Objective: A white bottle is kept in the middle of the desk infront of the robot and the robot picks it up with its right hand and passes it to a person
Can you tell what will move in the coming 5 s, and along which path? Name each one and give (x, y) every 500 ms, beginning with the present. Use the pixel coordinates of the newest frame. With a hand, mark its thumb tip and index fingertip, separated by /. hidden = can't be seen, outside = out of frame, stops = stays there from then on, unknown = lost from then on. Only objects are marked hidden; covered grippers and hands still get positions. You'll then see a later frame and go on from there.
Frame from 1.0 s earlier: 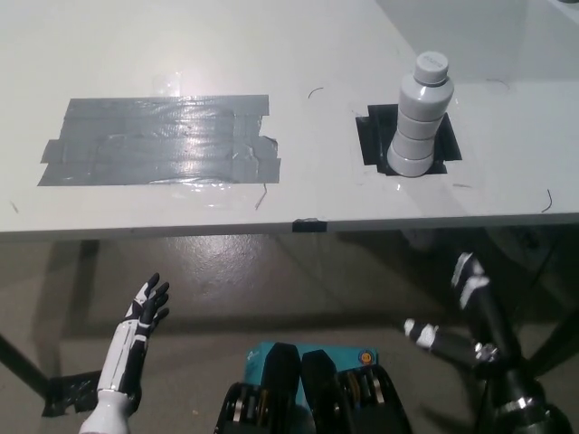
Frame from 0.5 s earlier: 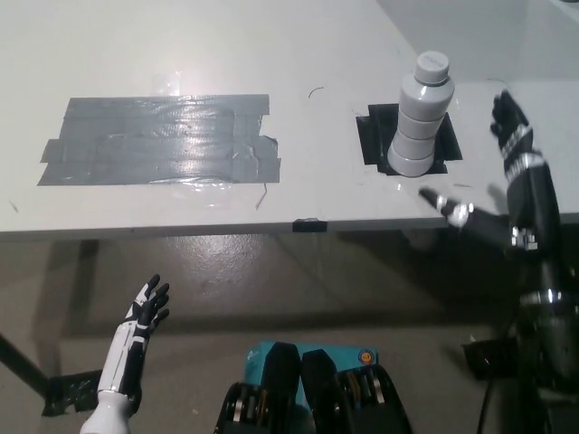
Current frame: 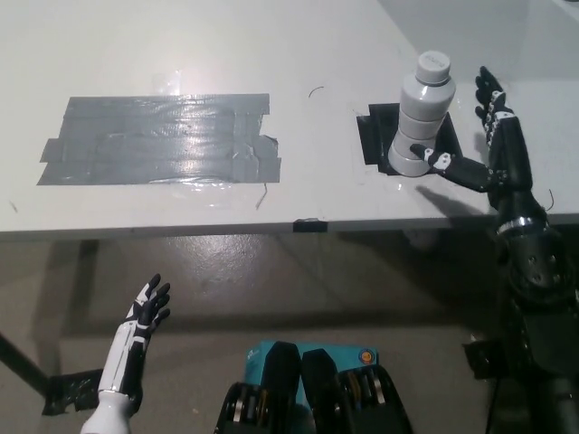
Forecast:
white plastic bottle: (421, 115) (421, 115) (436, 109) (447, 99) (410, 100) (359, 108) (337, 108) (330, 93) hidden hidden hidden
left robot hand: (153, 300)/(158, 275) (154, 297)/(159, 271) (155, 295)/(161, 268) (156, 291)/(162, 263) (156, 289)/(162, 261) (158, 288)/(163, 259) (162, 285)/(165, 255) (166, 284)/(166, 253) (173, 281)/(167, 248) (172, 278)/(168, 247) (169, 282)/(166, 251)
right robot hand: (412, 147)/(483, 67) (389, 152)/(450, 93) (409, 129)/(436, 98) (418, 104)/(422, 92) (383, 112)/(394, 95) (336, 124)/(362, 103) (316, 127)/(349, 101) (308, 116)/(346, 82) (298, 113)/(337, 54) (320, 123)/(358, 40) (361, 200)/(425, 126)
human hand: outside outside outside outside outside outside (342, 56)/(310, 68) (337, 44)/(304, 54) outside outside outside

